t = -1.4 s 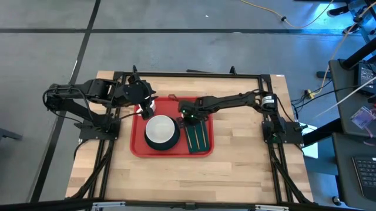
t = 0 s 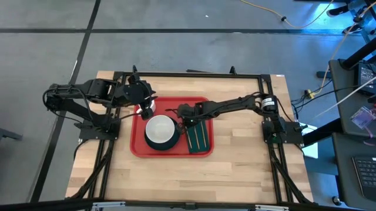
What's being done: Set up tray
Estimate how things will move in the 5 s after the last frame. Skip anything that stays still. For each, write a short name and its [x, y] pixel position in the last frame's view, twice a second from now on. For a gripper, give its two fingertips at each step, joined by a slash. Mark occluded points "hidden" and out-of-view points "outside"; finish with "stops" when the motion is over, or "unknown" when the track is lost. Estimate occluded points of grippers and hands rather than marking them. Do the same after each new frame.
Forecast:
robot's right gripper: [184, 123]/[185, 123] [184, 124]/[184, 124] [184, 124]/[184, 124] [182, 119]/[182, 119] [183, 118]/[183, 118] [184, 118]/[184, 118] [185, 119]/[185, 119] [184, 117]/[184, 117] [185, 114]/[185, 114] [186, 115]/[186, 115] [189, 116]/[189, 116]

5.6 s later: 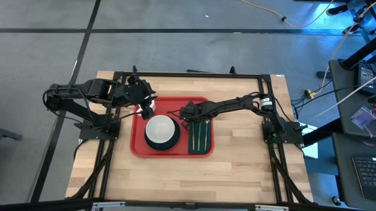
robot's right gripper: [194, 117]/[194, 117] [192, 117]/[192, 117] [187, 123]/[190, 121] [186, 123]/[193, 120] [187, 122]/[191, 120] [188, 120]/[193, 119] [186, 121]/[191, 120] [187, 121]/[189, 121] stops

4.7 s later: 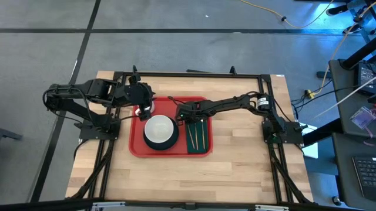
robot's right gripper: [187, 121]/[187, 121] [187, 121]/[187, 121] [185, 121]/[187, 121] [182, 115]/[185, 114] [199, 135]/[200, 132] [192, 134]/[193, 132] [191, 141]/[191, 138] [187, 144]/[188, 141] [179, 142]/[180, 140] [179, 142]/[180, 138] [180, 138]/[182, 131]

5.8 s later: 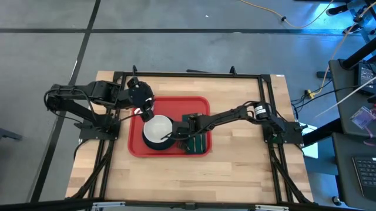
white bowl: [157, 129] [155, 131] [154, 132] [154, 132] [154, 132] [154, 132] [153, 132] [151, 133] [148, 134] stops
dark green plate: [160, 133] [157, 135] [156, 136] [156, 137] [156, 137] [156, 137] [156, 137] [154, 137] stops
gold knife: [185, 132] [181, 135] [178, 135] [178, 135] [178, 135] [178, 135] [179, 135] [180, 133] [182, 131] [185, 132] [186, 133]

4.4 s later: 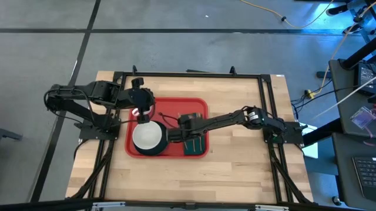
robot's left gripper: [155, 98]/[155, 102] [155, 98]/[155, 102] [155, 99]/[155, 102] [155, 99]/[155, 102] [154, 98]/[155, 102] [149, 103]/[150, 106] [146, 108]/[146, 109] [147, 100]/[147, 100] [139, 100]/[139, 100] [142, 103]/[142, 103] [148, 105]/[148, 105]
robot's right gripper: [183, 134]/[183, 134] [186, 137]/[186, 137] [186, 138]/[187, 138] [184, 138]/[188, 139] [188, 134]/[193, 134] [195, 130]/[196, 128] [212, 129]/[212, 127] [227, 127]/[227, 125] [230, 127]/[230, 126] [235, 124]/[235, 123] [235, 121]/[235, 120]

